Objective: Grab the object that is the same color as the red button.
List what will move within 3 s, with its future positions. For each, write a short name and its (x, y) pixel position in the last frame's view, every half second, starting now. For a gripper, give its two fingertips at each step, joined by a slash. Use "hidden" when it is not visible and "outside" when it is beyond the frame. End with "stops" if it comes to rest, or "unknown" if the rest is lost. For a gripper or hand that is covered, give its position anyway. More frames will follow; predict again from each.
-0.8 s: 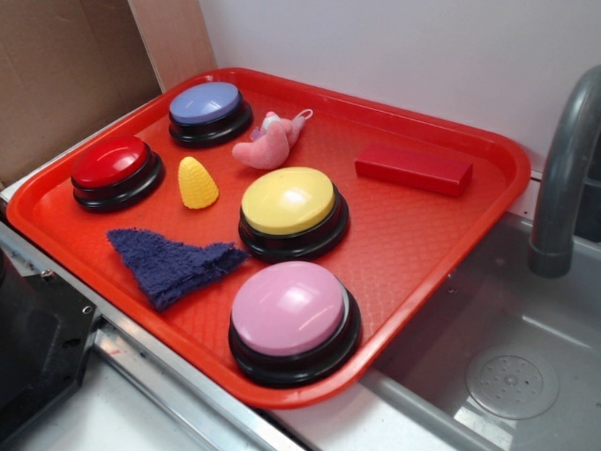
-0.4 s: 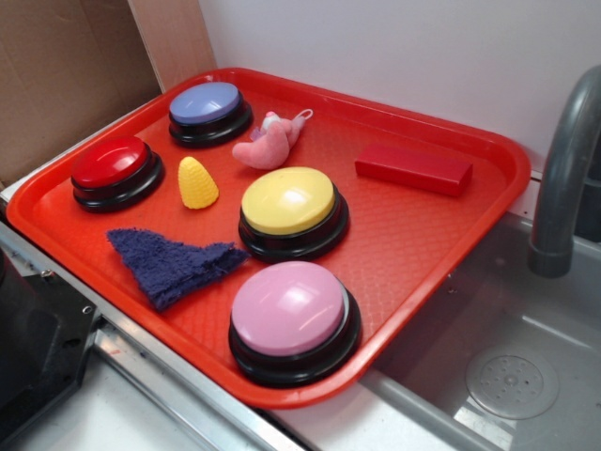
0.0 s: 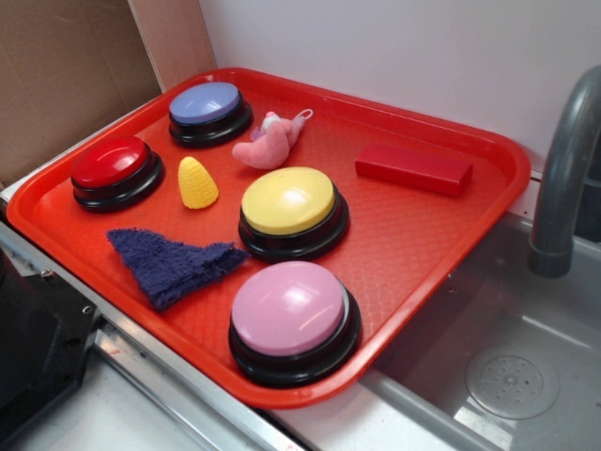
red rectangular block: (413, 170) (413, 170) (413, 170) (413, 170) (413, 170) (382, 116) (351, 63)
robot's right gripper: outside outside/(308, 1) (421, 69)/(393, 113) (417, 132)/(394, 177) (412, 165)/(392, 208) (401, 170)/(388, 201) (345, 99)/(349, 126)

